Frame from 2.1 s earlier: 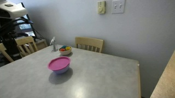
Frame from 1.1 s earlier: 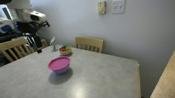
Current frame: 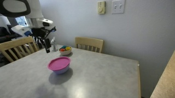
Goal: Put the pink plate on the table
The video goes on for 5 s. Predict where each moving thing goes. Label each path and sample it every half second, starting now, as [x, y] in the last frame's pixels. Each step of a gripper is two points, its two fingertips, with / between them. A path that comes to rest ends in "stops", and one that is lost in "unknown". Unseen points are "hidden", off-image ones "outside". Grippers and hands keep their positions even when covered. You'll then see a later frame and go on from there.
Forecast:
pink plate: [59, 63] [59, 63] [59, 63] [59, 63] [59, 63] [59, 63] [58, 64] [58, 65] [56, 64] [51, 61] [48, 59]
gripper: [49, 52]/[41, 48] [54, 57]/[47, 54] [58, 59]/[52, 57] [56, 60]/[50, 58] [55, 61]/[50, 58] [55, 62]/[51, 59] [54, 63]/[51, 61] [53, 62]/[52, 62] [52, 61]/[51, 61] [46, 57]/[45, 57] [42, 54]/[41, 54]

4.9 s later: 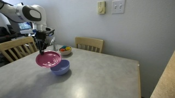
pink plate: [48, 59] [47, 58] [46, 59] [47, 59] [47, 57] [47, 58] [46, 60] [46, 61] [47, 62] [49, 64] [49, 64]
gripper: [43, 54]/[42, 54] [40, 55]/[39, 55] [40, 56]/[38, 56] [40, 55]/[39, 55] [41, 52]/[40, 52] [40, 53]/[39, 53] [39, 56]/[38, 56] [39, 57]/[38, 57] [40, 59]/[38, 59] [43, 58]/[36, 58] [44, 55]/[33, 54]

